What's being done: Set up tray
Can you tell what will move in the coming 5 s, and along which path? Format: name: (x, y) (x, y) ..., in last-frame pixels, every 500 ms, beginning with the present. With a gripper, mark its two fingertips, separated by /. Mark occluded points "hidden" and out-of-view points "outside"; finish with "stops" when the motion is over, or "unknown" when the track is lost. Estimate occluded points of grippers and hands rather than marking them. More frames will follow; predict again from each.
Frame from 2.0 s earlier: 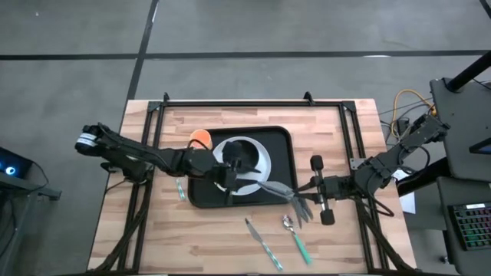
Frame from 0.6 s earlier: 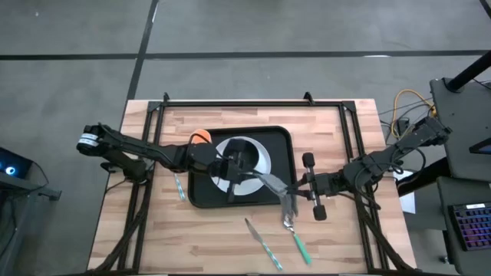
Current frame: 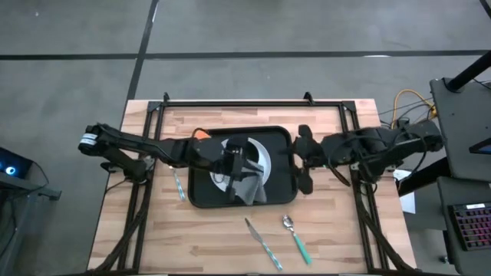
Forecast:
gray cloth napkin: (250, 184) (272, 172) (268, 176) (265, 169) (265, 170) (269, 176) (280, 187) (288, 192) (284, 175) (283, 170) (282, 163)
robot's left gripper: (263, 171)/(263, 171) (267, 159)/(267, 159) (263, 153)/(263, 153) (262, 155)/(262, 155) (262, 155)/(262, 155) (261, 155)/(261, 156) (242, 145)/(242, 152) (216, 147)/(216, 153) (214, 151)/(214, 158) (214, 157)/(214, 164) (213, 161)/(213, 168)
robot's right gripper: (276, 169)/(277, 155) (269, 163)/(273, 151) (269, 165)/(273, 153) (264, 163)/(268, 151) (266, 164)/(269, 155) (270, 162)/(270, 162) (283, 175)/(283, 175) (287, 179)/(287, 179) (283, 163)/(283, 163) (281, 155)/(281, 155) (276, 147)/(276, 147)

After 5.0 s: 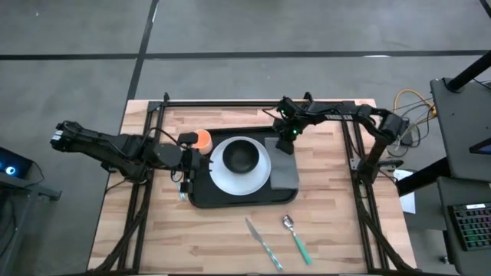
robot's left gripper: (213, 161)/(213, 168) (213, 164)/(213, 170) (213, 164)/(213, 170) (213, 164)/(212, 170) (213, 162)/(213, 169) (212, 164)/(212, 170) (213, 164)/(213, 170) (213, 158)/(214, 164) (191, 143)/(195, 146) (188, 151)/(192, 152) (183, 161)/(189, 162)
robot's right gripper: (276, 147)/(276, 147) (276, 145)/(277, 143) (280, 143)/(282, 137) (278, 170)/(279, 165) (276, 191)/(277, 185) (276, 177)/(276, 177) (273, 180)/(273, 180) (273, 177)/(273, 177) (280, 163)/(281, 158) (283, 153)/(288, 144) (285, 152)/(289, 143)

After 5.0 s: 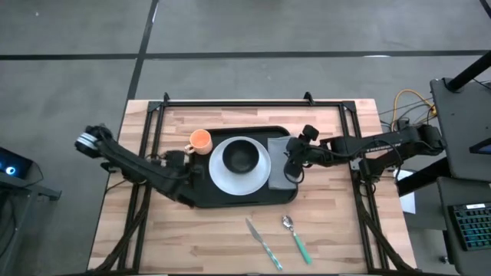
fork with teal handle: hidden (176, 176) (176, 176) (176, 176) (176, 176) (176, 176) (177, 177) (177, 177) (179, 176) (176, 169) (193, 148)
robot's left gripper: (183, 161)/(189, 162) (178, 175)/(183, 174) (185, 164)/(191, 165) (176, 175)/(181, 173) (173, 177)/(178, 175) (177, 179)/(182, 177) (181, 183)/(186, 182) (180, 185)/(185, 184) (181, 184)/(181, 184) (178, 175)/(179, 175) (194, 157)/(194, 158)
robot's right gripper: (285, 152)/(289, 143) (285, 150)/(289, 140) (285, 150)/(289, 140) (285, 150)/(289, 140) (285, 150)/(289, 140) (285, 150)/(289, 140) (285, 150)/(289, 140) (285, 150)/(289, 140) (284, 150)/(288, 140) (284, 150)/(288, 140) (275, 153)/(279, 143)

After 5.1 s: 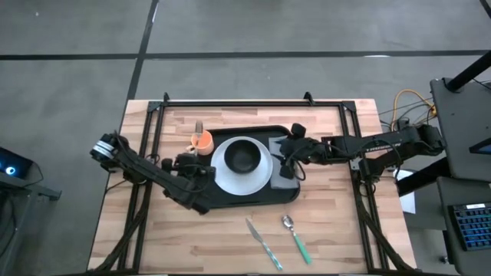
fork with teal handle: (196, 143) (218, 140) (226, 136) (231, 132) (239, 142) (243, 151) (244, 154) (244, 155) (263, 151) (280, 154) (281, 160)
robot's left gripper: (196, 155)/(197, 155) (217, 144)/(218, 145) (224, 139)/(225, 139) (228, 136)/(229, 136) (237, 147)/(237, 147) (239, 154)/(240, 154) (241, 155)/(242, 156) (242, 155)/(242, 156) (236, 153)/(243, 156) (230, 149)/(241, 156) (227, 150)/(237, 156)
robot's right gripper: (272, 154)/(275, 143) (261, 146)/(265, 136) (247, 147)/(251, 137) (245, 138)/(250, 128) (248, 144)/(252, 133) (250, 150)/(254, 140) (244, 151)/(247, 143) (240, 151)/(241, 148) (262, 143)/(262, 142) (279, 155)/(279, 155) (275, 164)/(275, 164)

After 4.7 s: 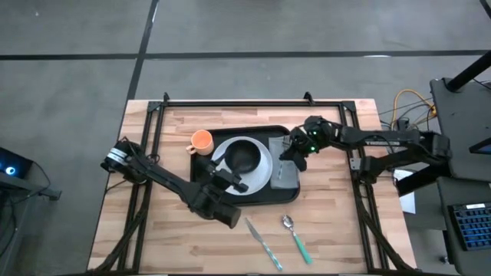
fork with teal handle: (283, 158) (280, 161) (277, 163) stops
robot's left gripper: (228, 150)/(239, 156) (227, 150)/(237, 157) (227, 153)/(237, 160) (227, 157)/(237, 164) (227, 157)/(237, 164) (227, 158)/(237, 166) stops
robot's right gripper: (279, 158)/(279, 158) (272, 166)/(272, 165) (273, 162)/(273, 160) (275, 161)/(276, 158) (272, 157)/(274, 154) (269, 152)/(272, 149) (268, 149)/(271, 147) (274, 145)/(276, 143) (269, 149)/(270, 148) (268, 150)/(268, 150) (265, 152)/(265, 152)

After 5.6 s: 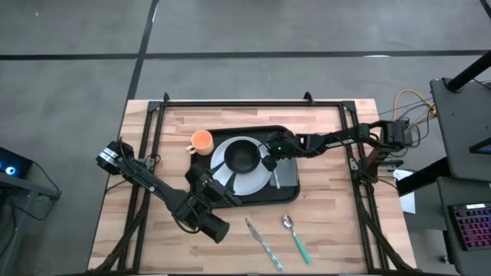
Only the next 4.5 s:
robot's left gripper: (225, 160)/(236, 168) (225, 161)/(235, 169) (225, 161)/(235, 170) (226, 163)/(236, 171) (225, 162)/(235, 170) (213, 149)/(223, 157) (197, 140)/(207, 149) (192, 138)/(202, 147) stops
robot's right gripper: (267, 151)/(267, 151) (272, 149)/(272, 149) (281, 168)/(281, 168) (280, 172)/(280, 172) (285, 171)/(285, 171) (269, 220)/(270, 218) (260, 241)/(263, 236) (264, 252)/(267, 249) (266, 250)/(269, 247) (264, 248)/(265, 247)

